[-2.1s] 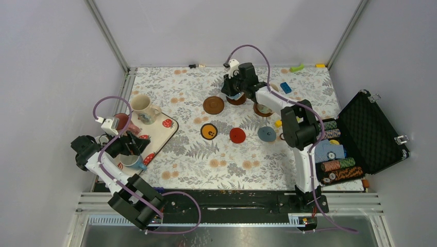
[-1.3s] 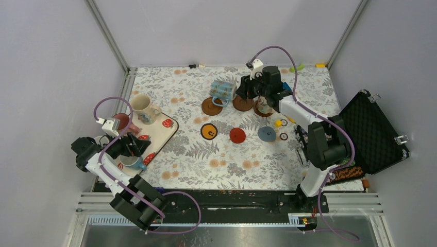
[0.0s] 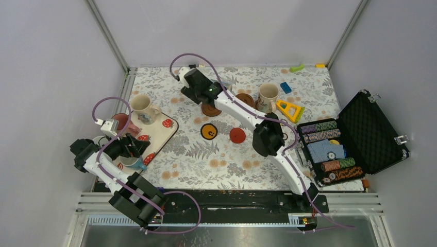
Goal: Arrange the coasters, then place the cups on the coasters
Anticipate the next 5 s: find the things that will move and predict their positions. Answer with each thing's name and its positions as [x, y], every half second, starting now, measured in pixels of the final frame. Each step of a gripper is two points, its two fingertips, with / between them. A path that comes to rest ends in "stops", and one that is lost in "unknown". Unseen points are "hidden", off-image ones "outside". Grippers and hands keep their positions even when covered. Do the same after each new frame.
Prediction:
blue mug with yellow interior: [221, 89] [214, 95] hidden hidden hidden hidden [232, 112] [230, 155] stops
robot's left gripper: [134, 138]/[149, 141] [134, 139]/[149, 141] [133, 138]/[148, 141] [133, 138]/[147, 141] [133, 138]/[147, 141] [134, 138]/[148, 141] [135, 134]/[153, 142] [170, 124]/[180, 142] [207, 123]/[212, 139] [217, 137]/[218, 142] [220, 135]/[223, 151]
robot's right gripper: [198, 95]/[206, 85] [205, 100]/[215, 93] [210, 112]/[219, 101] [222, 111]/[224, 105] [220, 105]/[220, 105] [215, 88]/[215, 88] [232, 136]/[232, 136] [238, 171]/[238, 171] stops

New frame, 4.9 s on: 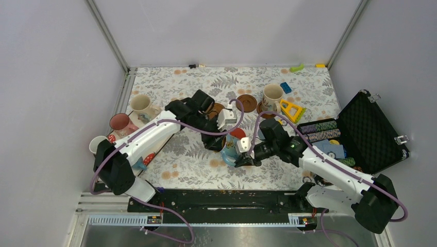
blue mug with yellow interior: [230, 151] [229, 150] [226, 148] [225, 146] [217, 136] [210, 125] [207, 116] [237, 90] [241, 89] stops
robot's left gripper: [221, 140]/[222, 151] [218, 132]/[221, 150] [212, 130]/[217, 145] [221, 138]/[221, 139] [208, 129]/[209, 130] [201, 121]/[202, 122] [182, 106]/[198, 117] [145, 125]/[165, 134] [143, 135]/[164, 143] stops
robot's right gripper: [234, 165]/[234, 165] [234, 164]/[234, 164] [234, 166]/[234, 166] [232, 164]/[232, 162] [223, 151]/[223, 131] [212, 139]/[214, 128] [212, 126]/[213, 124] [244, 94]/[246, 92] [244, 95]/[246, 94] [243, 94]/[245, 93] [244, 99]/[246, 99]

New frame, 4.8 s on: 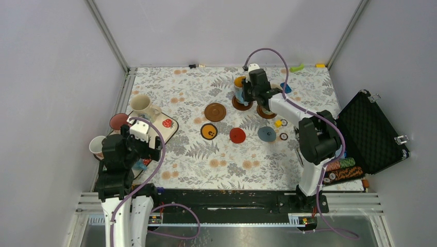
blue mug with yellow interior: [242, 91] [240, 96] [240, 101] stops
brown wooden coaster: [242, 102] [241, 105] [240, 109] stops
orange coaster with black rim: [209, 132] [209, 132] [209, 132] [209, 132] [209, 132] hidden hidden hidden [209, 135] [210, 141] [210, 141]
robot's right gripper: [243, 95]/[245, 95] [244, 104]/[246, 104] [243, 112]/[246, 111] [241, 114]/[251, 111] [233, 120]/[243, 101] [208, 154]/[214, 141] [193, 140]/[202, 129] [198, 126]/[209, 121] [202, 131]/[210, 128] [216, 132]/[226, 124] [206, 149]/[213, 136]

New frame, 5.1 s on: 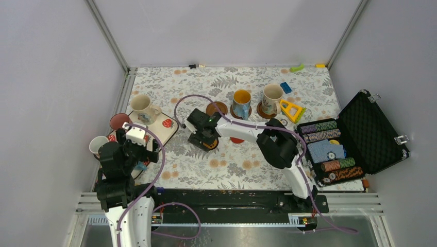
robot's left gripper: [137, 136]/[159, 143] [137, 136]/[159, 143] [136, 136]/[159, 143] [136, 136]/[158, 142] [136, 136]/[159, 143] [136, 137]/[158, 143] [135, 137]/[158, 143] [132, 138]/[155, 143] [139, 110]/[160, 117] [166, 90]/[183, 100] [124, 114]/[147, 122]
robot's right gripper: [206, 149]/[213, 135] [208, 142]/[215, 128] [208, 142]/[216, 128] [204, 145]/[211, 131] [209, 140]/[217, 126] [218, 135]/[227, 117] [235, 154]/[239, 133] [232, 161]/[236, 140] [235, 150]/[242, 130] [240, 142]/[249, 124] [238, 145]/[246, 128]

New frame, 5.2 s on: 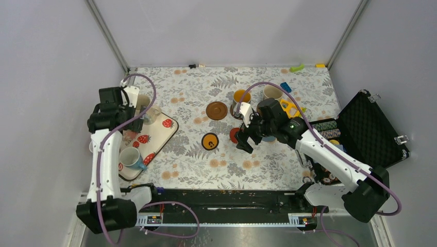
pink mug: [124, 126] [128, 129] [128, 129] [128, 128] [134, 128] [141, 127] [159, 121] [173, 117] [168, 118] [162, 121] [160, 123]
robot's left gripper: [114, 120]/[137, 126] [131, 125]/[149, 127] [131, 121]/[148, 124] [124, 119]/[139, 121] [134, 123]/[135, 124] [148, 125]/[149, 125] [162, 116]/[163, 116] [181, 116]/[182, 116] [173, 117]/[174, 117] [165, 117]/[174, 119] [130, 108]/[151, 108]
robot's right gripper: [237, 146]/[245, 129] [235, 149]/[242, 132] [234, 151]/[240, 134] [233, 151]/[240, 135] [233, 151]/[240, 135] [233, 151]/[240, 135] [233, 151]/[240, 135] [233, 149]/[241, 133] [233, 149]/[240, 133] [208, 139]/[214, 120] [183, 143]/[191, 126]

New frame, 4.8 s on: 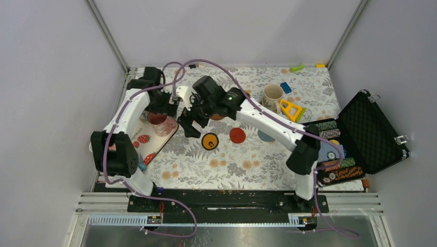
pink mug: [160, 123] [160, 122] [159, 122] [157, 127] [174, 124] [206, 113] [214, 104] stops
robot's left gripper: [156, 113]/[175, 117] [119, 128]/[141, 127] [119, 140]/[141, 138] [112, 142]/[135, 138] [113, 142]/[135, 138] [116, 141]/[138, 139] stops
robot's right gripper: [186, 136]/[192, 118] [181, 141]/[184, 122] [176, 138]/[178, 120] [169, 128]/[170, 125] [187, 124]/[188, 120] [226, 110]/[228, 107] [224, 108]/[226, 106] [222, 107]/[224, 105] [218, 107]/[221, 104] [218, 108]/[220, 106] [214, 115]/[227, 103]

